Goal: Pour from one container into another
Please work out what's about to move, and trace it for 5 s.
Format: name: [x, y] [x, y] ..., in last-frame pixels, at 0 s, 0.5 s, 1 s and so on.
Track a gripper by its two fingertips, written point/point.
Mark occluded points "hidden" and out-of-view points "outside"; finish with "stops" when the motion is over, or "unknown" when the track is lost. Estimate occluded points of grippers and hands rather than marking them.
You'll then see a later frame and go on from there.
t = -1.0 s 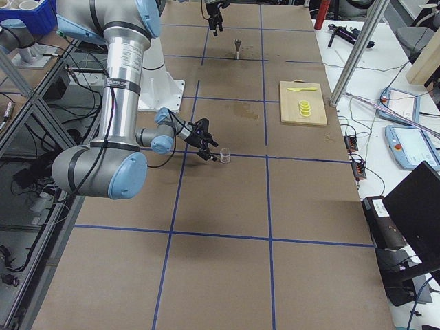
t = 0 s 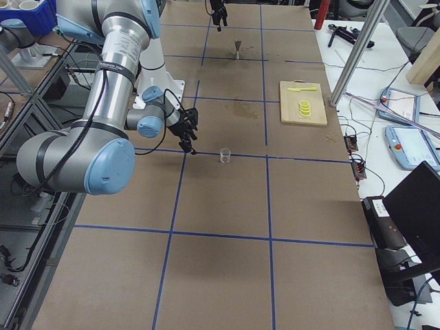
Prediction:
robot's left gripper: [225, 30]/[219, 34] [235, 24]/[229, 30] [245, 17]/[239, 24] [253, 12]/[246, 19] [261, 4]/[254, 11] outside/[257, 2] outside/[252, 5] [253, 2]/[248, 7] [250, 1]/[246, 6] outside/[248, 4] outside/[249, 3]
robot's right gripper: [196, 141]/[196, 154] [203, 141]/[203, 154] [208, 142]/[210, 155] [215, 149]/[220, 165] [221, 159]/[228, 176] [223, 172]/[229, 193] [224, 174]/[230, 196] [226, 191]/[228, 215] [239, 206]/[240, 230] [241, 207]/[242, 232] [242, 207]/[242, 232]

